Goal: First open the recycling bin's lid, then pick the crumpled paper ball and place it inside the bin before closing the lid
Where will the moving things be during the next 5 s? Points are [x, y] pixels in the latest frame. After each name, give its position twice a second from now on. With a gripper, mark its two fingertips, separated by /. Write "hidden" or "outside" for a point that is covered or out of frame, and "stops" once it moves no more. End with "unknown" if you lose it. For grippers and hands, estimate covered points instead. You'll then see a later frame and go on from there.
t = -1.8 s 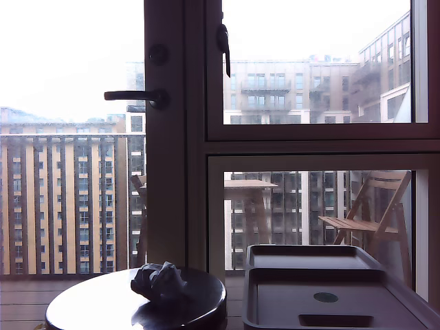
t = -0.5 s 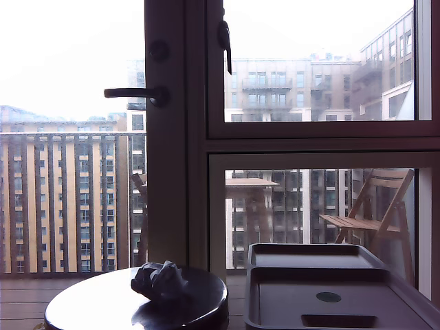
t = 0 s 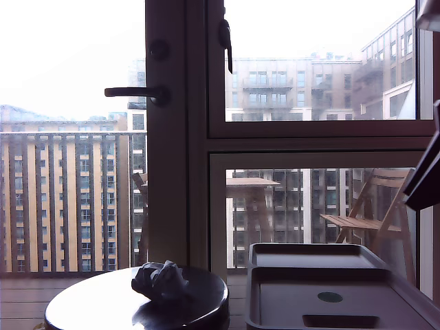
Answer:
grey recycling bin lid: [336, 298] [336, 298] [336, 298] [336, 298] [336, 298] [337, 296] [337, 294] [333, 263] [329, 231] [328, 225] [328, 225]
right gripper: [404, 193]/[410, 207] [390, 272]/[402, 295] [355, 305]/[365, 324] [351, 309]/[360, 328] [353, 329]/[362, 329] [355, 329]/[363, 329] [358, 329]/[365, 329] [349, 277]/[354, 280] [339, 226]/[344, 230] [336, 215]/[341, 220] [335, 215]/[339, 220]

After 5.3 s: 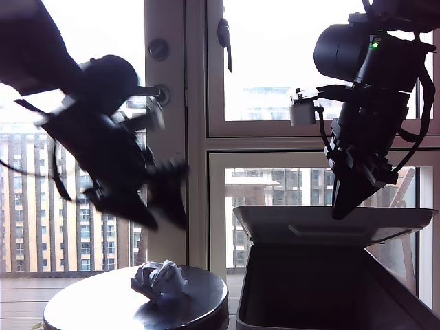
crumpled paper ball: [159, 282] [159, 282] [160, 281] [164, 276] [165, 275] [168, 275] [159, 274] [145, 273] [139, 273] stops
left gripper: [156, 228]/[185, 228] [153, 265]/[187, 271] [156, 273]/[188, 283] [155, 263]/[184, 276] [155, 259]/[184, 272] [158, 259]/[184, 273] [157, 273]/[176, 283] [156, 291]/[165, 296] [161, 266]/[166, 267] [169, 212]/[173, 210] [142, 240]/[160, 232]
right gripper: [333, 215]/[338, 219] [329, 214]/[333, 219] [328, 214]/[332, 219] [328, 214]/[332, 219] [325, 214]/[330, 217] [324, 214]/[329, 217] [324, 214]/[329, 217] [323, 213]/[328, 217] [321, 212]/[325, 216] [318, 211]/[322, 214] [315, 210]/[320, 213]

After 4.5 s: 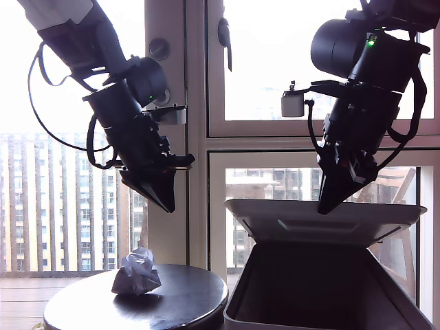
grey recycling bin lid: [321, 221] [320, 221] [318, 221] [318, 221] [318, 221] [317, 220] [317, 220] [315, 219] stops
left gripper: [169, 212]/[173, 210] [142, 240]/[160, 232] [115, 267]/[148, 254] [112, 288]/[132, 280] [118, 300]/[122, 299] [133, 285]/[137, 284] [148, 270]/[152, 268] [143, 267]/[148, 265] [135, 267]/[139, 265] [142, 283]/[146, 280] [140, 284]/[145, 278]
right gripper: [318, 211]/[322, 214] [315, 210]/[320, 213] [313, 209]/[317, 211] [312, 208]/[317, 211] [312, 208]/[317, 211] [311, 208]/[316, 211] [311, 208]/[316, 210] [308, 205]/[312, 208] [304, 203]/[309, 206] stops

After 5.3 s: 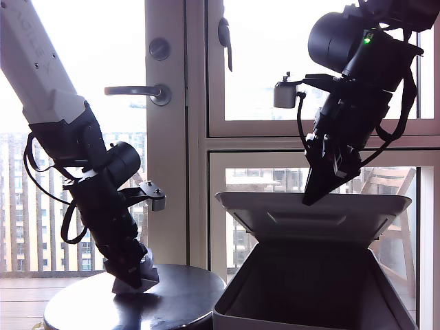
grey recycling bin lid: [313, 217] [313, 217] [311, 206] [312, 203] [312, 203] [314, 204] [314, 204] [311, 202] [319, 206] [319, 216] [321, 242]
crumpled paper ball: [136, 273] [140, 262] [172, 243] [232, 263] [249, 280] [245, 283] hidden hidden hidden hidden hidden
left gripper: [136, 288]/[143, 279] [140, 270]/[147, 262] [177, 244]/[182, 239] [238, 260]/[244, 255] [254, 280]/[264, 274] [246, 287]/[261, 278] [230, 298]/[262, 278] [185, 310]/[216, 292] [157, 271]/[171, 264] [154, 225]/[160, 221] [154, 206]/[159, 202]
right gripper: [302, 202]/[307, 206] [302, 201]/[307, 205] [299, 181]/[304, 184] [301, 174]/[306, 177] [302, 174]/[306, 177] [304, 175]/[309, 178] [304, 176]/[309, 179] [300, 173]/[305, 176] [312, 180]/[317, 183] [319, 200]/[324, 203] [324, 238]/[328, 242]

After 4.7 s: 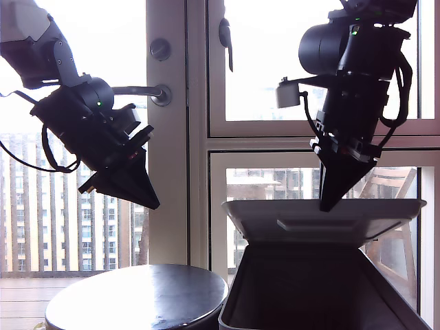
grey recycling bin lid: [318, 220] [323, 254] [325, 284] [323, 298] [323, 299] [323, 299] stops
left gripper: [154, 208]/[159, 205] [153, 204]/[158, 201] [152, 201]/[158, 198] [145, 195]/[150, 191] [120, 155]/[124, 152] [94, 115]/[98, 112] [62, 87]/[65, 84] [33, 90]/[37, 87] [29, 105]/[33, 102] outside outside
right gripper: [320, 208]/[325, 211] [325, 255]/[330, 259] [332, 295]/[337, 299] [342, 287]/[348, 291] [341, 209]/[346, 212] [340, 130]/[344, 133] [360, 83]/[363, 86] [391, 83]/[395, 87] outside outside outside

